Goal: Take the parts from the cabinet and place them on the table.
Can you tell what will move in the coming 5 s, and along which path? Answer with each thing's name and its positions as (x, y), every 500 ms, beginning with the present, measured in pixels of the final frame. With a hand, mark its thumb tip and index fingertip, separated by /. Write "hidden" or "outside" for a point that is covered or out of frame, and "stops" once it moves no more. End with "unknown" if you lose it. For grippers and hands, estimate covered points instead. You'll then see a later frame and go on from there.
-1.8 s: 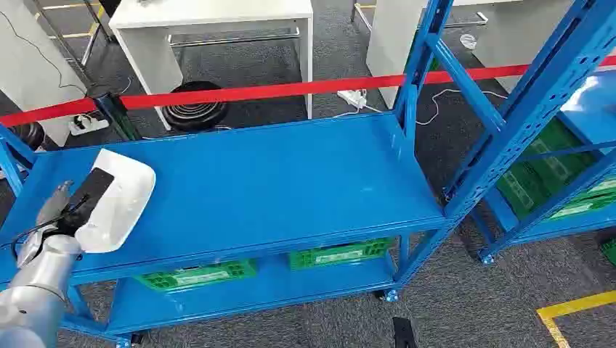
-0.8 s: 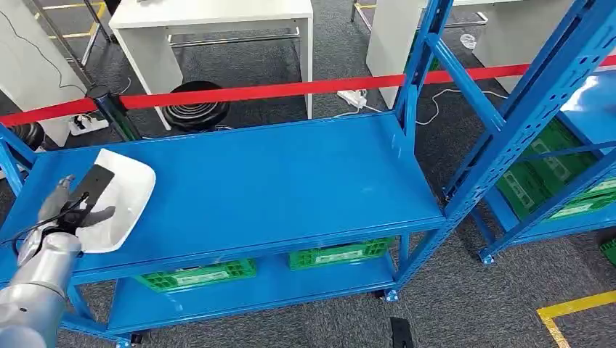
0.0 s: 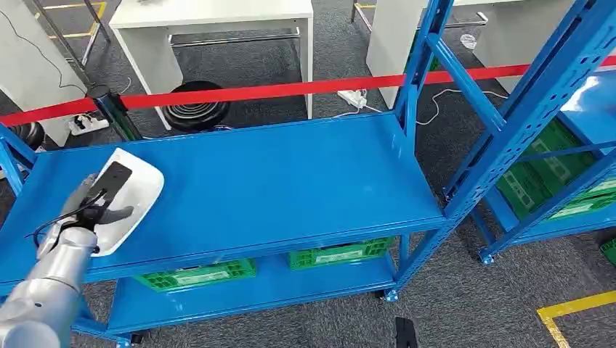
white curved plastic part: (121, 201) (148, 199) (143, 197) (139, 198) (125, 203) (117, 206) (117, 207) (117, 210) (116, 208) stops
left robot hand: (133, 208)/(95, 176) (158, 201)/(127, 167) (149, 207)/(117, 175) (146, 210)/(113, 179) (131, 217)/(97, 187) (122, 221)/(85, 193) (116, 210)/(81, 188) (108, 194)/(79, 178) (110, 182)/(95, 157) (119, 170)/(102, 132) (132, 174)/(117, 130)

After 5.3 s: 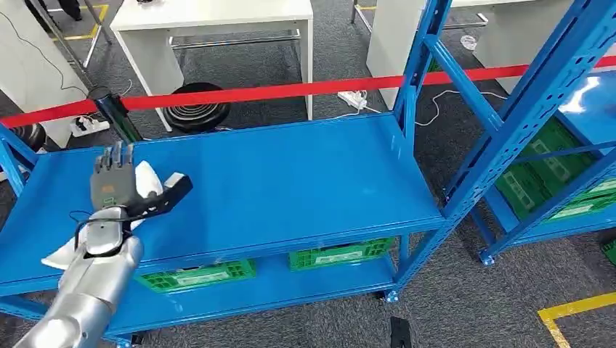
white curved plastic part: (109, 214) (115, 222) (119, 224) (123, 225) (124, 225) (124, 225) (124, 225) (122, 224) (122, 225) (126, 223) (132, 217)
left robot hand: (142, 187)/(131, 143) (158, 191)/(149, 147) (158, 189)/(151, 147) (146, 176)/(136, 140) (131, 167)/(112, 138) (124, 181)/(96, 161) (130, 195)/(99, 170) (131, 205)/(107, 177) (132, 202)/(113, 180) (133, 197)/(117, 179) (134, 192)/(120, 176)

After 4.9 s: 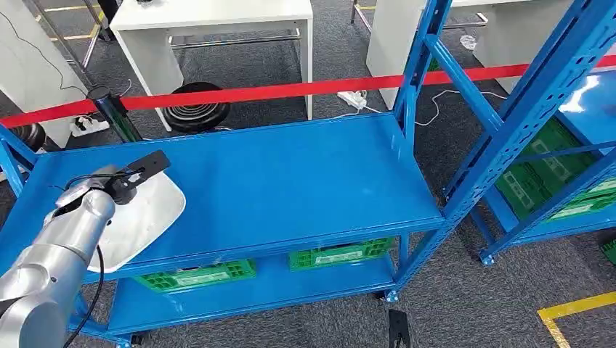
white curved plastic part: (132, 218) (134, 213) (126, 192) (157, 173) (179, 147) (163, 129) (161, 137) (158, 145) (159, 153) (167, 158) (169, 165)
left robot hand: (134, 193)/(119, 177) (136, 188)/(123, 171) (132, 165)/(121, 152) (149, 140)/(141, 127) (166, 113)/(156, 104) (142, 99)/(128, 86) (138, 107)/(124, 93) (133, 114)/(119, 100) (134, 122)/(120, 108) (147, 127)/(134, 113) (150, 134)/(137, 120)

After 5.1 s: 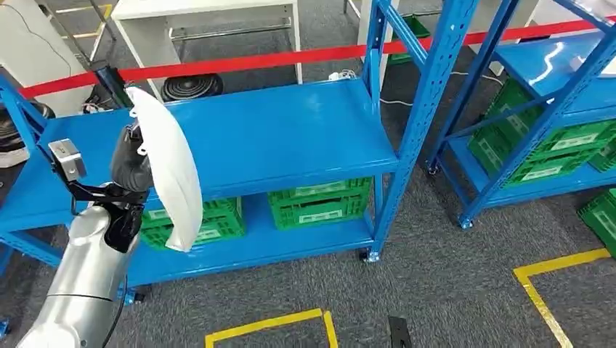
white curved plastic part: (168, 166) (177, 159) (185, 154) (188, 153) (187, 151) (184, 152) (182, 153) (180, 154) (177, 156) (173, 159) (183, 154)
left robot hand: (150, 136)/(137, 121) (160, 127)/(148, 113) (169, 120)/(158, 106) (173, 119)/(163, 105) (172, 118)/(162, 103) (170, 118)/(158, 104) (168, 120)/(157, 105) (167, 121)/(156, 106) (163, 123)/(152, 108) (158, 125)/(147, 111) (168, 119)/(158, 105)

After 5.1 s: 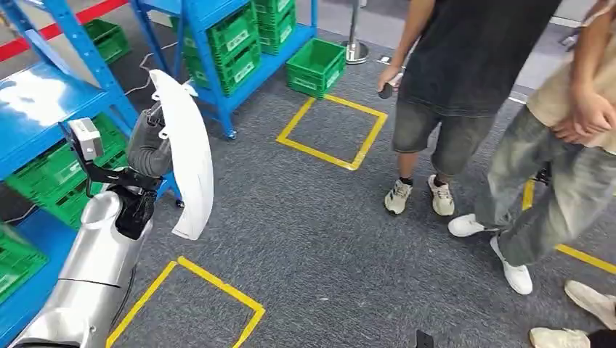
white curved plastic part: (185, 153) (190, 154) (184, 182) (181, 183) (178, 184) (188, 182) (187, 185) (178, 186) (171, 186) (172, 193) (176, 194)
left robot hand: (170, 118)/(160, 104) (177, 119)/(168, 105) (174, 149)/(165, 135) (171, 150)/(161, 135) (168, 150)/(158, 136) (178, 149)/(168, 135) (177, 153)/(167, 139) (165, 155)/(155, 141) (156, 157)/(146, 143) (158, 164)/(147, 149) (161, 164)/(150, 150)

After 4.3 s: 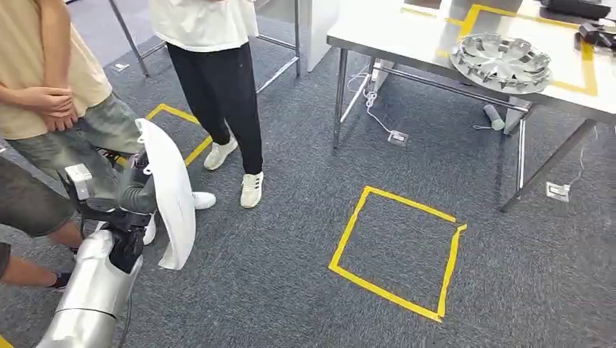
white curved plastic part: (170, 192) (175, 193) (179, 194) (170, 186) (152, 183) (148, 183) (146, 177) (149, 177) (153, 183) stops
left robot hand: (157, 163)/(146, 149) (160, 164)/(149, 149) (163, 164)/(152, 150) (154, 158)/(141, 143) (134, 157)/(120, 142) (130, 157)/(116, 142) (129, 151)/(115, 137) (132, 152)/(118, 138) (135, 157)/(123, 142) stops

